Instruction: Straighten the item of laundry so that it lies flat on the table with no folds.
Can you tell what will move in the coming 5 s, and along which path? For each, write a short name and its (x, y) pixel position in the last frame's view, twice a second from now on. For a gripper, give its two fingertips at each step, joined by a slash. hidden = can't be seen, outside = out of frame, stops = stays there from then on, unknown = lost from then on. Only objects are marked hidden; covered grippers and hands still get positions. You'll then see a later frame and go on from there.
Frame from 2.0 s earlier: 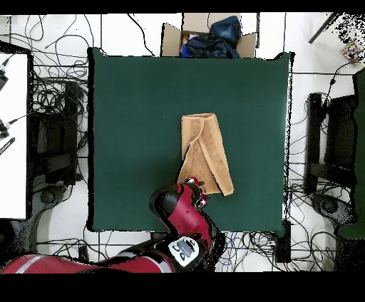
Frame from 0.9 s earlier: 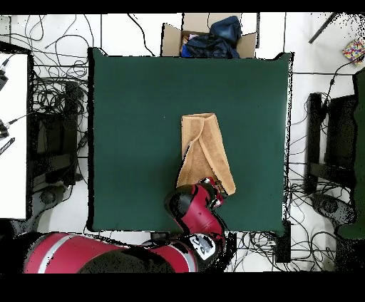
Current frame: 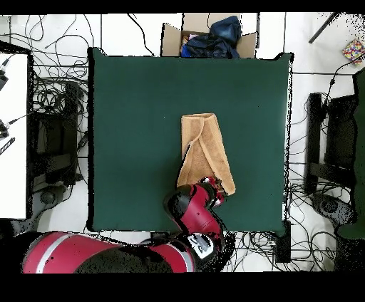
gripper: (220, 183)/(225, 192) (219, 182)/(224, 191) (217, 182)/(222, 191) (215, 184)/(220, 192) (212, 180)/(217, 189) (211, 177)/(217, 185) (220, 179)/(225, 187) (224, 179)/(229, 187) (226, 170)/(231, 179) (228, 161)/(234, 169) (227, 164)/(233, 173)

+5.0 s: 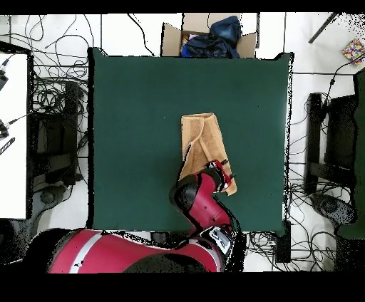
tan towel: (204, 157) (204, 157) (204, 157) (204, 157) (204, 157) (204, 157) (207, 156) (210, 154) (213, 152) (213, 152) (204, 152)
gripper: (228, 163)/(233, 172) (223, 162)/(229, 171) (215, 157)/(220, 166) (207, 159)/(213, 167) (204, 163)/(209, 171) (200, 163)/(205, 171) (203, 160)/(210, 167) (208, 158)/(214, 165) (213, 157)/(219, 164) (206, 159)/(212, 167) (181, 161)/(187, 168)

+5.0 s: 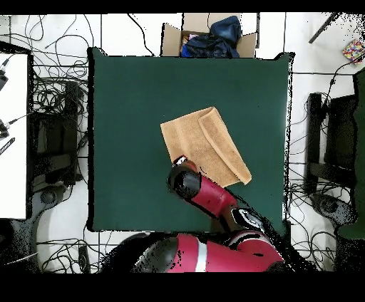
gripper: (182, 161)/(189, 168) (167, 158)/(174, 164) (164, 159)/(173, 164) (185, 151)/(194, 157) (200, 148)/(208, 155) (206, 144)/(214, 151) (213, 146)/(221, 153) (217, 150)/(225, 157) (223, 152)/(231, 159) (225, 153)/(232, 160) (223, 156)/(231, 163)

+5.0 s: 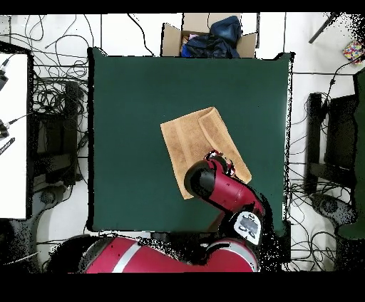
gripper: (223, 156)/(231, 163) (217, 155)/(225, 162) (216, 150)/(224, 157) (230, 146)/(238, 153) (229, 157)/(236, 164) (224, 163)/(231, 170) (223, 159)/(231, 166) (225, 161)/(232, 168) (220, 163)/(227, 170) (218, 158)/(225, 165) (220, 152)/(227, 158)

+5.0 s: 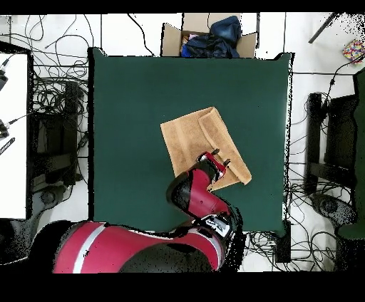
gripper: (220, 152)/(228, 159) (230, 155)/(237, 162) (227, 159)/(234, 166) (216, 166)/(222, 173) (223, 162)/(230, 169) (223, 167)/(230, 174) (222, 170)/(229, 177) (224, 169)/(231, 176) (228, 170)/(235, 177) (229, 169)/(236, 176) (231, 169)/(238, 176)

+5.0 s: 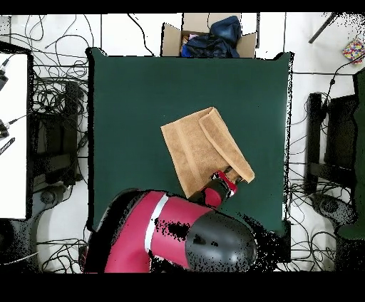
gripper: (231, 169)/(238, 176) (240, 166)/(246, 173) (244, 161)/(251, 169) (244, 160)/(251, 169) (247, 163)/(254, 171) (257, 170)/(264, 178) (250, 171)/(256, 178) (237, 169)/(243, 177) (227, 149)/(233, 157) (216, 140)/(222, 148) (209, 138)/(214, 146)

